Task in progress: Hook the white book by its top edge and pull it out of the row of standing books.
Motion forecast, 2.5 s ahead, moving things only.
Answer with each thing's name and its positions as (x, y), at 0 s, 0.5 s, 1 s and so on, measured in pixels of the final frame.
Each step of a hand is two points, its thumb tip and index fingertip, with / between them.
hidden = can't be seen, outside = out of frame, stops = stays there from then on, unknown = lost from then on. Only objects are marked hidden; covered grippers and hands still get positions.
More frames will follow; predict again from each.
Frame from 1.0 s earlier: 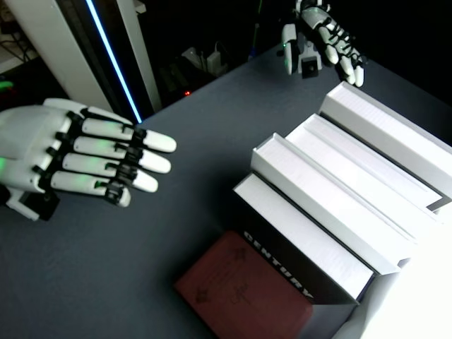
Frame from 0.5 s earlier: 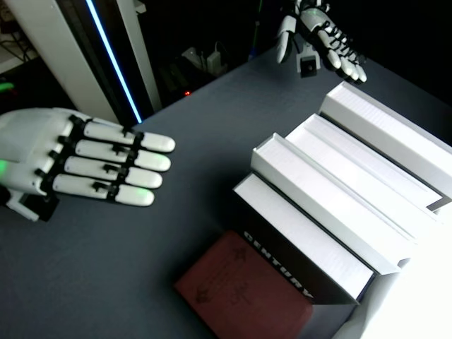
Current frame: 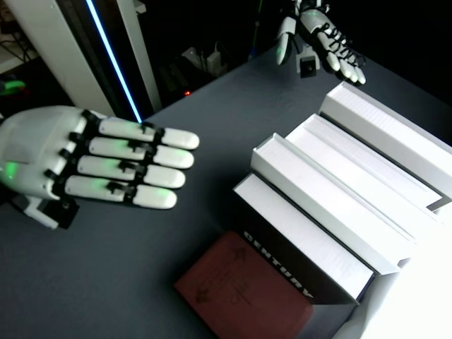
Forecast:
white book with dark cover panel: (325, 210) (325, 210) (305, 195) (286, 179) (262, 161) (249, 173)
left robot hand: (134, 131)/(198, 141) (168, 117)/(260, 112) (165, 110)/(250, 106) (162, 103)/(240, 100) (151, 96)/(215, 93) (151, 100)/(195, 115)
right robot hand: (280, 63)/(337, 69) (282, 67)/(338, 73) (283, 66)/(340, 72) (284, 64)/(341, 70) (287, 63)/(344, 67) (288, 61)/(346, 66)

